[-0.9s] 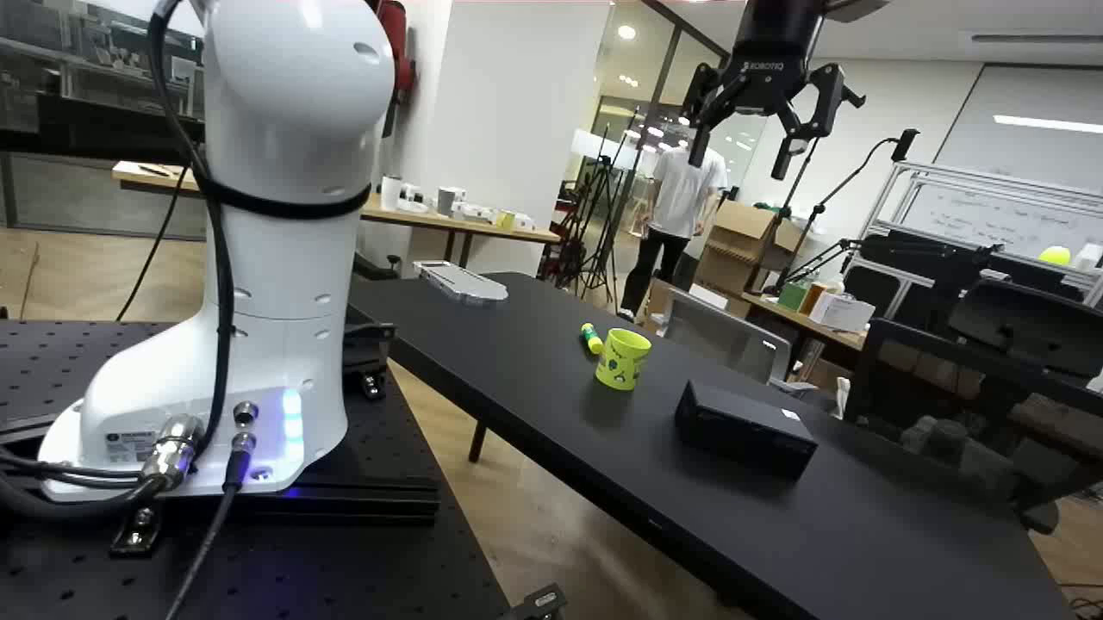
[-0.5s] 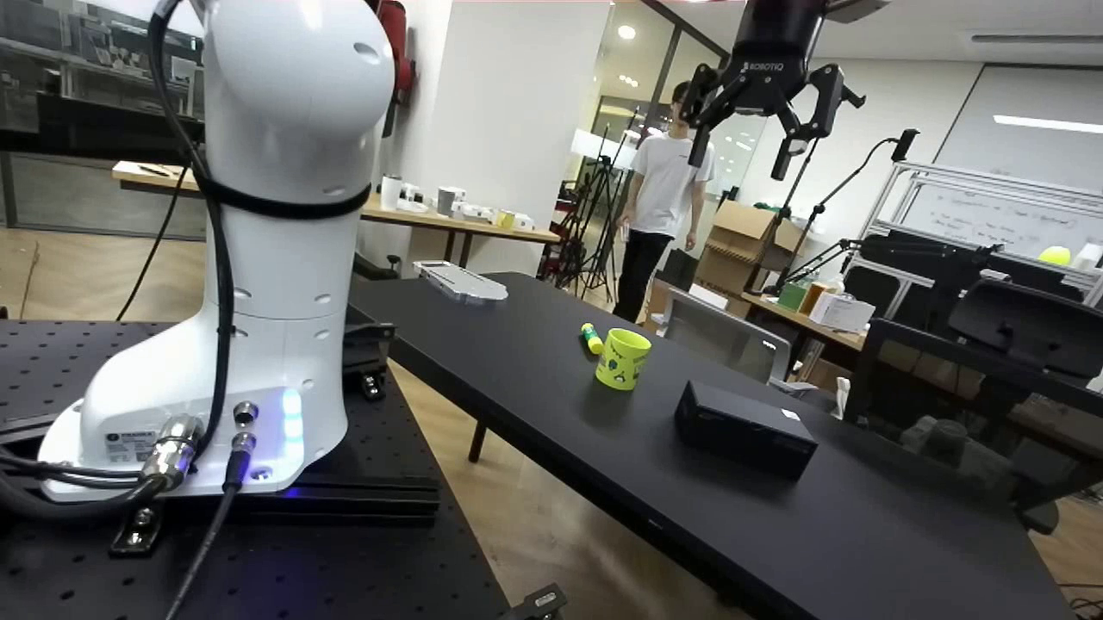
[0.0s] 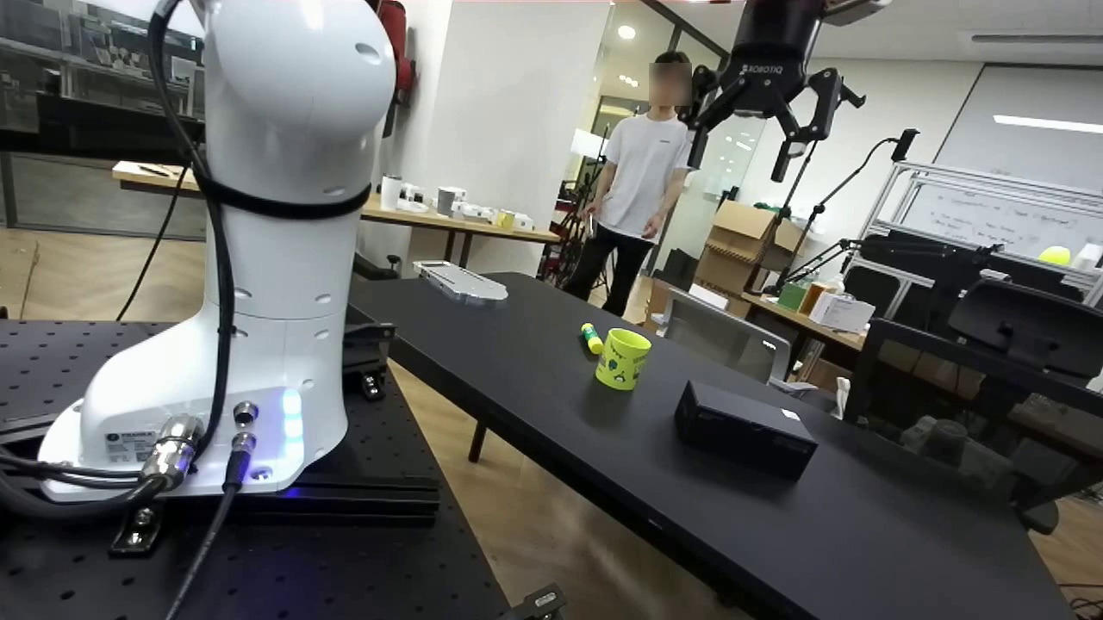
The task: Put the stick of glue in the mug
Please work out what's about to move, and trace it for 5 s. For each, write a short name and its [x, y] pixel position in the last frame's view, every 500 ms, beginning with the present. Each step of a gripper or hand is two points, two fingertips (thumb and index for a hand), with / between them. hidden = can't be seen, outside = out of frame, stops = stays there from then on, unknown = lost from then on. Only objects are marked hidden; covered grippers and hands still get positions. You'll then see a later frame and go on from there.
green and yellow glue stick: [591, 338] [591, 338] [591, 338] [591, 338] [591, 338] [591, 338] [591, 338] [591, 338] [603, 317] [618, 291] [636, 292]
black two-finger gripper: [693, 167]/[776, 181] [670, 212]/[743, 224] [627, 237]/[680, 244] [615, 246]/[663, 252] [623, 254]/[668, 259] [610, 292]/[650, 297] [584, 313]/[622, 319] [577, 332]/[609, 337] [591, 316]/[616, 320] [611, 291]/[627, 293] [633, 291]/[646, 291]
human hand on the left: [591, 217]/[582, 226] [583, 225]/[574, 235] [616, 237]/[605, 251] [678, 267]/[668, 282] [785, 309]/[773, 323] [894, 365]/[883, 380] [1005, 460]/[1033, 477] [1058, 514]/[1089, 523] outside outside outside
human hand on the right: [646, 231]/[650, 239] [641, 252]/[645, 262] [696, 269]/[703, 279] [800, 291]/[814, 299] [888, 334]/[915, 331] [893, 331]/[921, 329] outside outside outside outside outside

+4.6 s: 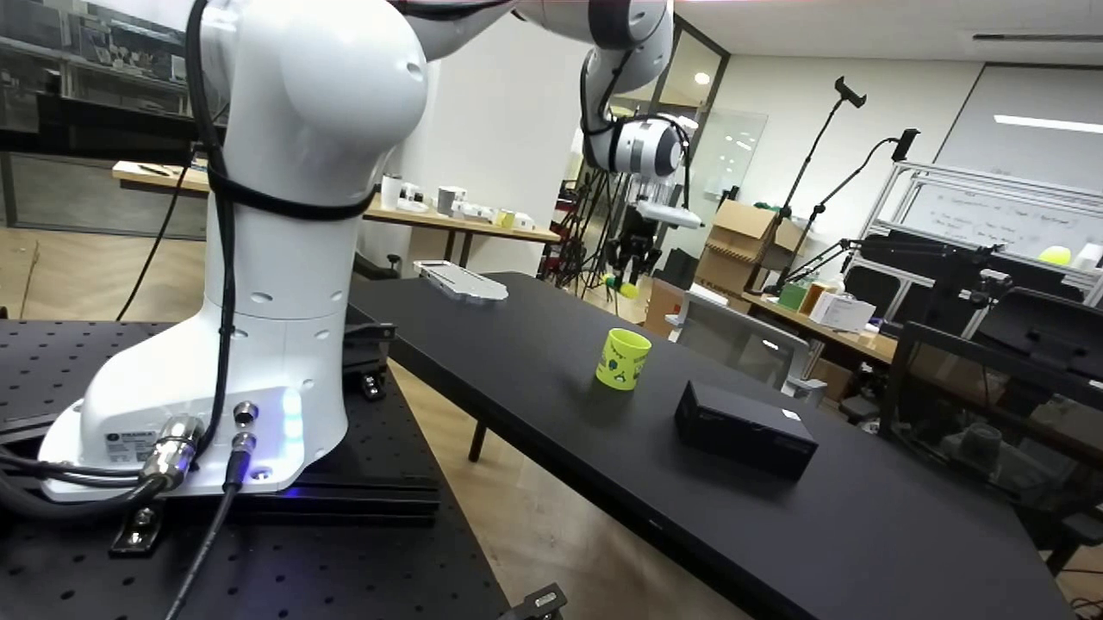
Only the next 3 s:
green and yellow glue stick: [620, 286] [640, 294] [660, 301] [669, 312] [653, 329] [637, 346] [627, 356]
black two-finger gripper: [615, 286]/[629, 288] [637, 292]/[650, 292] [659, 299]/[672, 297] [670, 302]/[684, 299] [657, 297]/[678, 296] [645, 292]/[672, 293] [638, 289]/[669, 291]

